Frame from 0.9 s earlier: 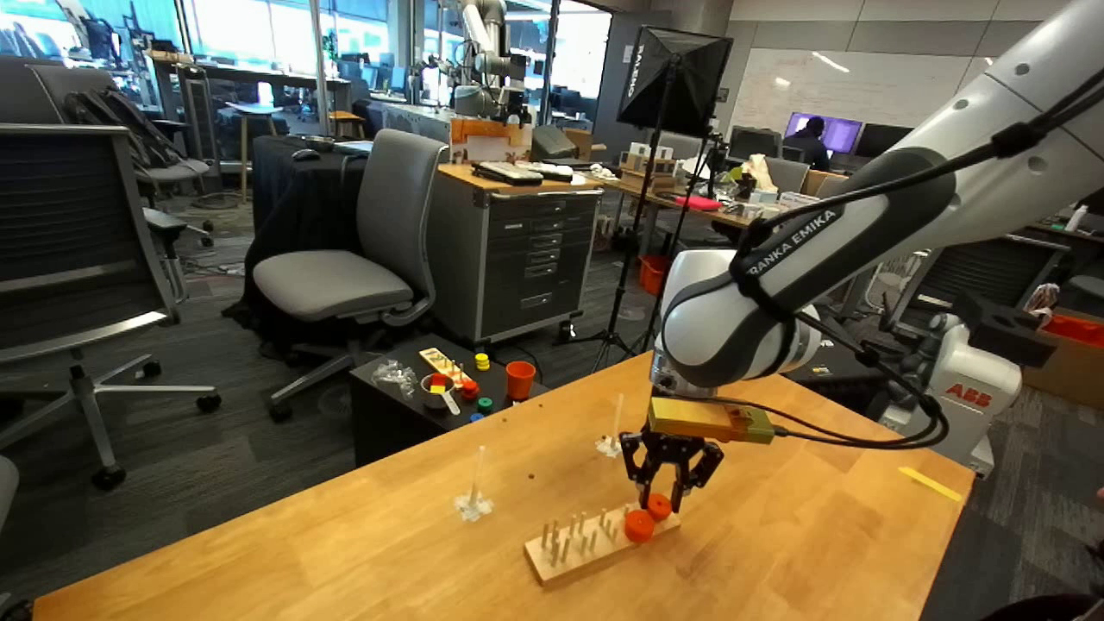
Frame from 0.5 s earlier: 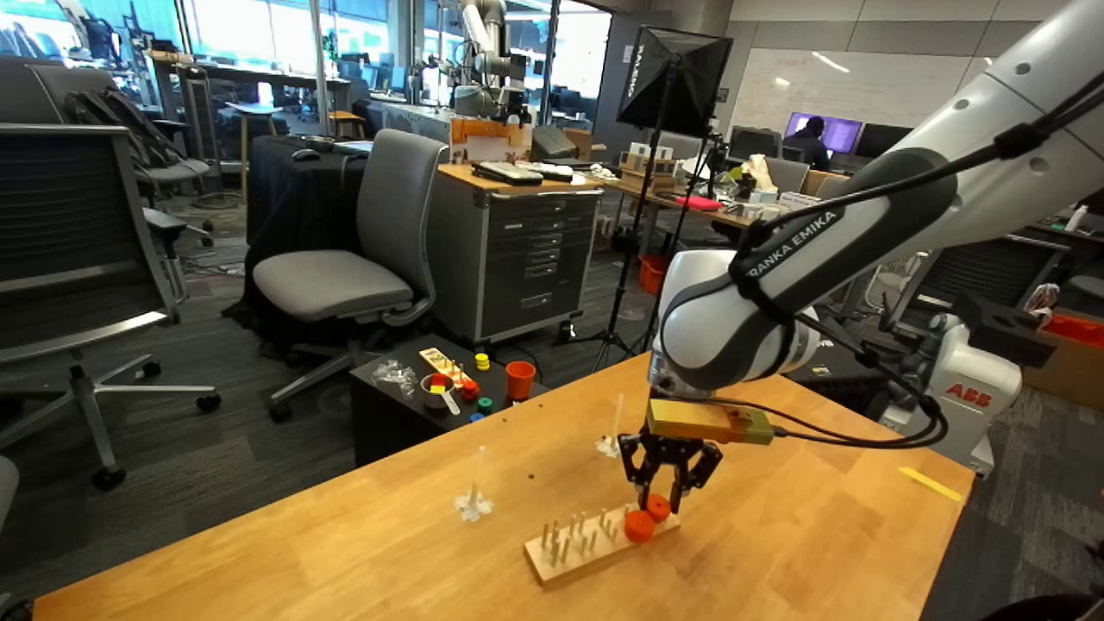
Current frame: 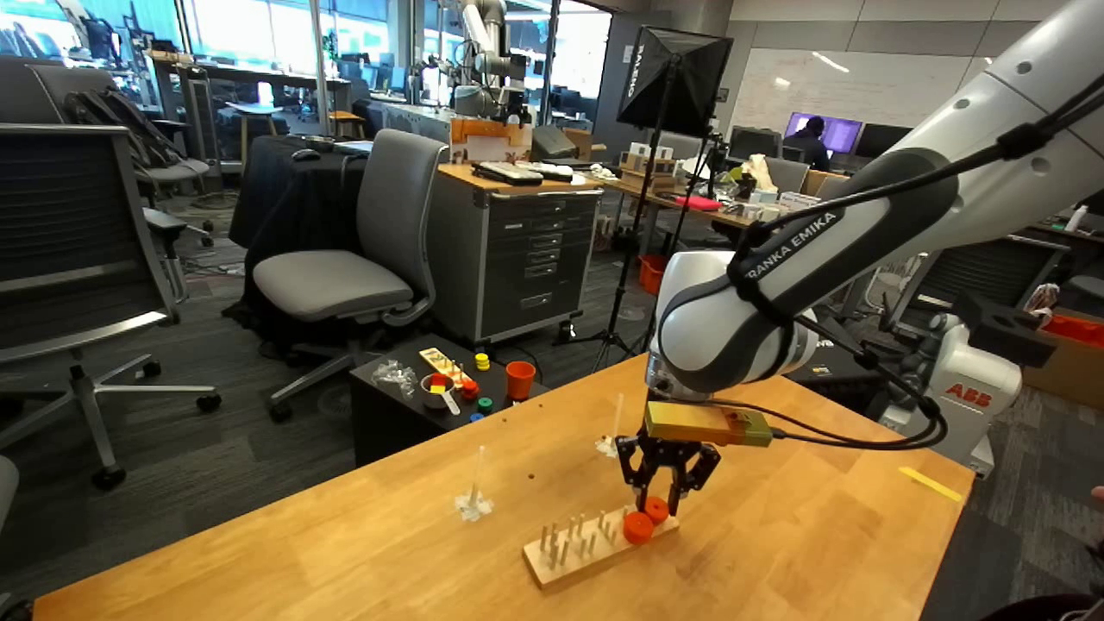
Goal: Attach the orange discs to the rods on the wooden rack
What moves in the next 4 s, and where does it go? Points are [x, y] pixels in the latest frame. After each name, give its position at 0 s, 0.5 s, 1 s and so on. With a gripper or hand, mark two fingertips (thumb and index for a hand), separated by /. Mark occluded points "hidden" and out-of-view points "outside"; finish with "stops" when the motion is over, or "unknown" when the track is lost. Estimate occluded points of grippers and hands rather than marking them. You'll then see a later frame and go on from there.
wooden rack with rods: [599, 543] [599, 543] [597, 542] [595, 540] [595, 536] [596, 529] [597, 523] stops
small orange disc: [656, 511] [656, 509] [652, 507] [648, 503] [645, 497] [644, 492] [642, 486] stops
large orange disc: [638, 528] [637, 526] [635, 524] [633, 521] [631, 516] [631, 507] stops
human hand: [1102, 497]/[1092, 492] [1101, 492]/[1084, 488] [1097, 485]/[1078, 486] [1095, 479]/[1069, 481] [1087, 474]/[1056, 476] [1076, 472]/[1044, 474] [1078, 467]/[1046, 467] [1088, 417]/[1058, 417] [1095, 371]/[1068, 369]
gripper: [670, 513]/[642, 511] [669, 512]/[642, 510] [666, 510]/[639, 508] [663, 506]/[636, 503] [660, 500]/[633, 497] [657, 490]/[631, 487] [655, 486]/[630, 484] [675, 482]/[628, 481] [702, 417]/[649, 420]

